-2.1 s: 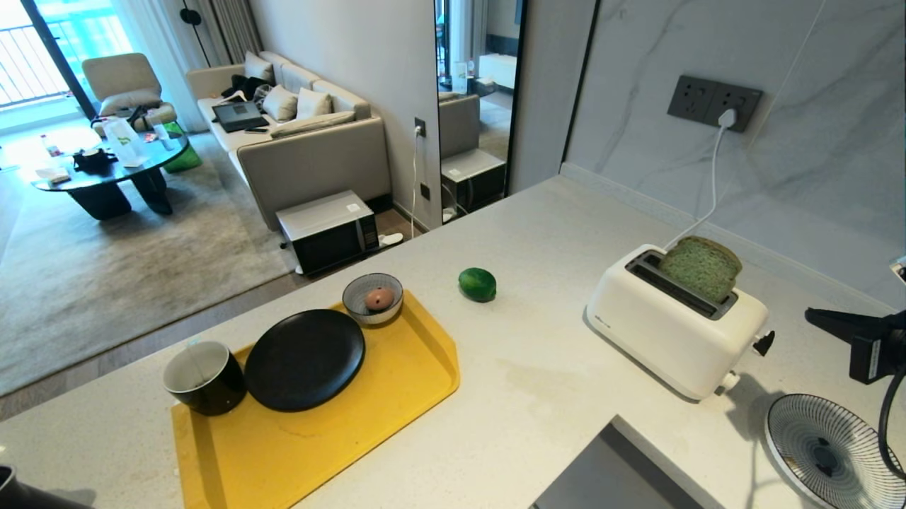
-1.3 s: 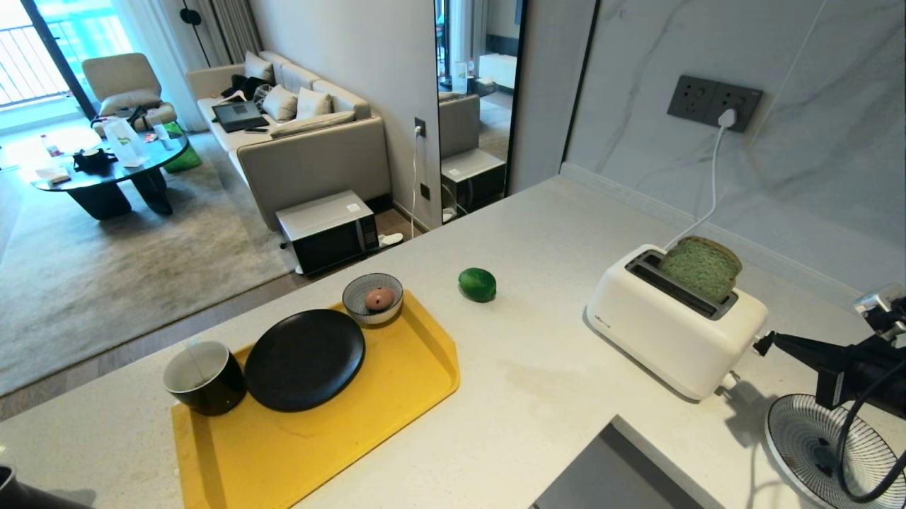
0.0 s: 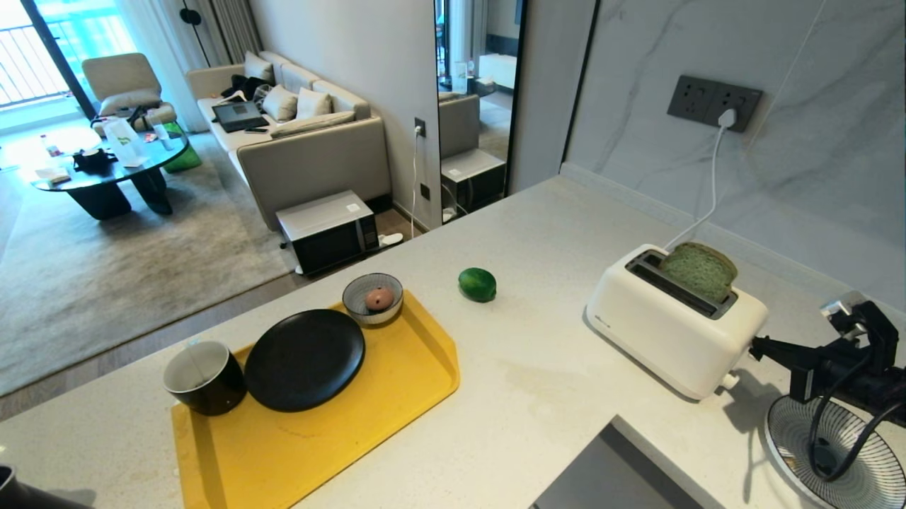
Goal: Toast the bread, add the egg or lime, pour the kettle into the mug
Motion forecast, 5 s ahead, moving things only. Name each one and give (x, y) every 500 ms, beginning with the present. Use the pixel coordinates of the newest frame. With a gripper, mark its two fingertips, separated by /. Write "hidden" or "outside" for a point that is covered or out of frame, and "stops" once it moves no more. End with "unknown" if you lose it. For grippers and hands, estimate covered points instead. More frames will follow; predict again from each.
robot's right gripper: (756, 346)/(757, 346) (748, 357)/(749, 356) stops

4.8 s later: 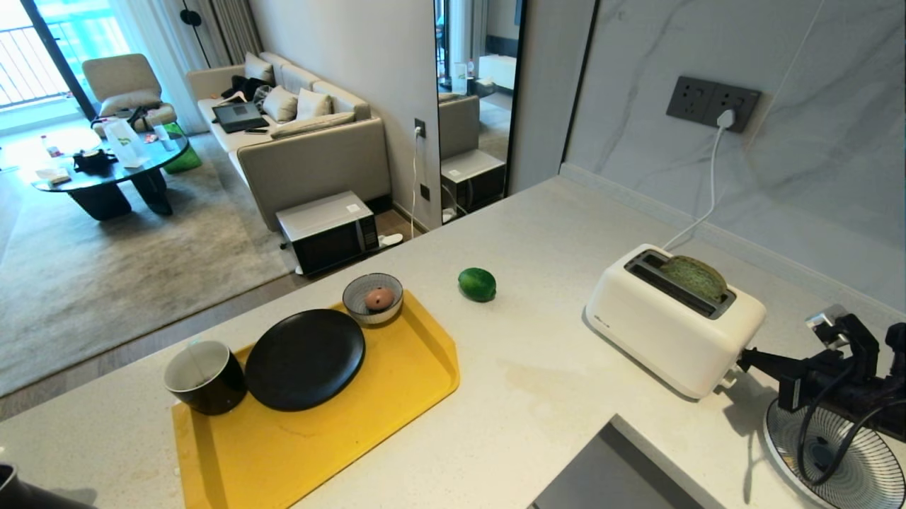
black toaster lever: (745, 359) (745, 359) (745, 359) (750, 354) (759, 347) stops
robot's right gripper: (745, 361)/(746, 361) (745, 361)/(746, 360) (746, 361)/(746, 361) (749, 357)/(750, 356) (770, 341)/(771, 340) (799, 321)/(800, 321) (781, 317)/(811, 300) (763, 293)/(816, 272) (724, 277)/(777, 254) (710, 274)/(762, 253) (714, 276)/(738, 265)

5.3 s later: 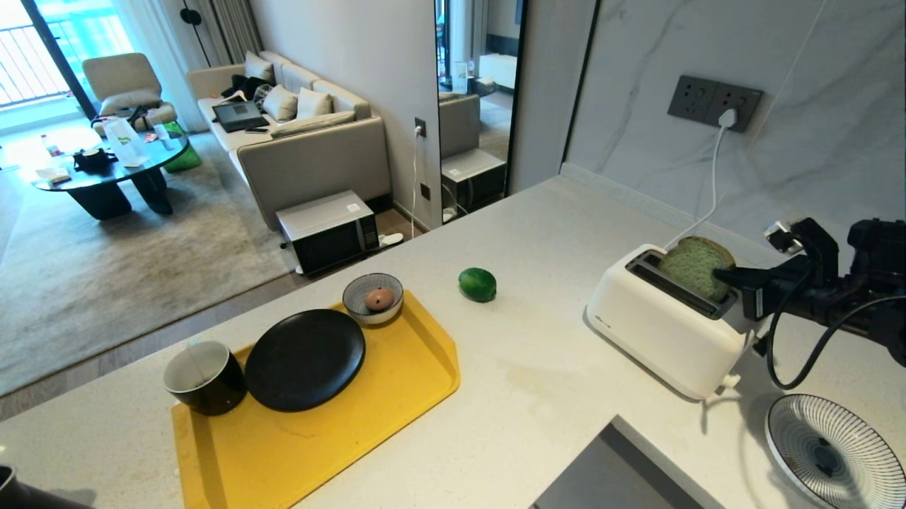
green bread slice: (694, 277) (707, 261) (740, 233) (755, 231) (773, 235) (795, 237) (796, 236) (794, 239) (783, 253) (690, 280) (617, 290)
black toaster lever: (763, 344) (763, 344) (763, 344) (763, 344) (763, 344) (778, 351) (824, 372) hidden hidden hidden hidden
robot's right gripper: (720, 273)/(722, 272) (736, 256)/(738, 255) (772, 227)/(775, 227) (791, 220)/(794, 219) (808, 233)/(812, 232) (829, 238)/(832, 237) (829, 236)/(832, 235) (828, 238)/(831, 237) (816, 250)/(820, 249) (718, 280)/(721, 279) (638, 284)/(640, 284)

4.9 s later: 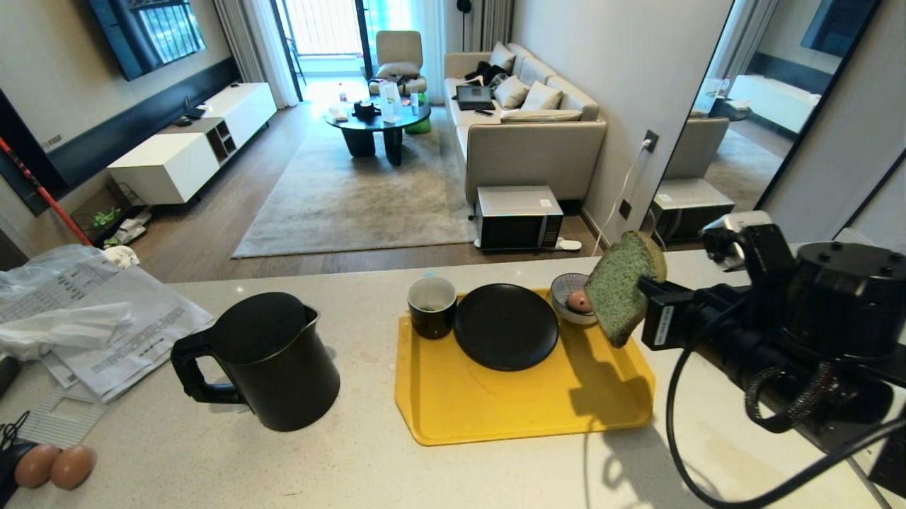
green bread slice: (624, 287) (566, 312) (524, 330) (502, 329) (501, 327) (505, 324) (512, 332) (520, 340) stops
robot's right gripper: (646, 282)/(649, 281) (582, 303)/(585, 302) (533, 323)/(535, 323) (513, 321)/(515, 320) (510, 320)/(512, 319) (510, 318)/(512, 317) (522, 324)/(524, 324) (545, 333)/(547, 333) (542, 338)/(544, 337) (535, 339)/(541, 337) (521, 349)/(558, 337)

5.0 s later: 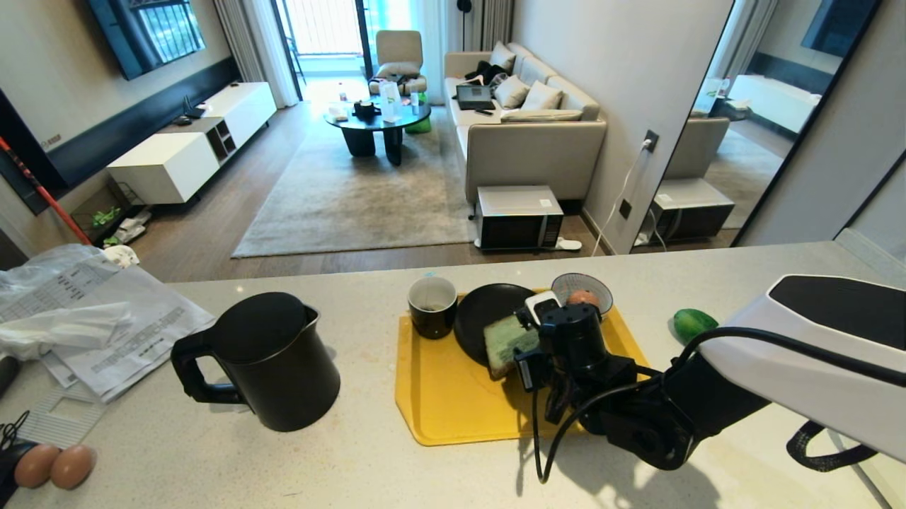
robot's right gripper: (521, 349)/(558, 337) (524, 365)/(574, 346) (528, 369)/(583, 344) (571, 338)/(636, 314) (721, 276)/(724, 275) (885, 269)/(887, 269) outside outside outside outside outside

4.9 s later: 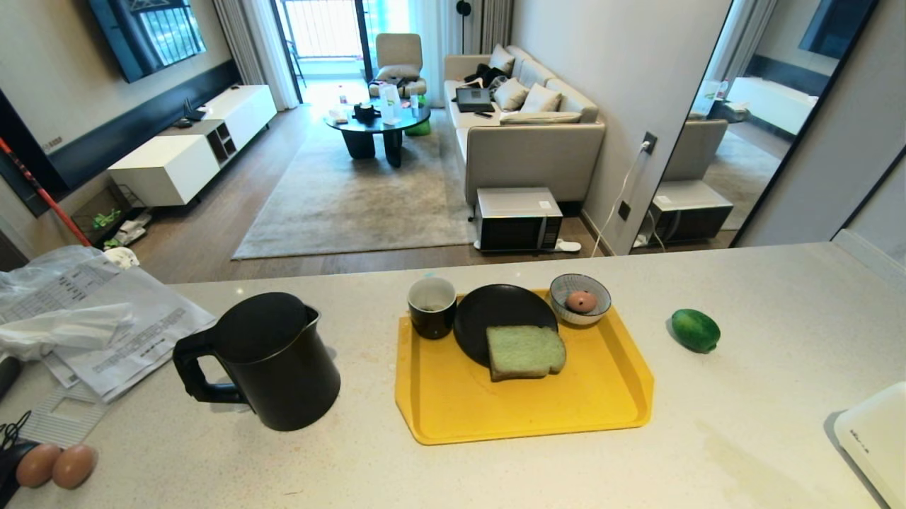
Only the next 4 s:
green bread slice: (525, 352) (525, 352) (525, 352) (525, 352) (525, 352) (524, 346) (521, 332) (518, 317) (517, 311)

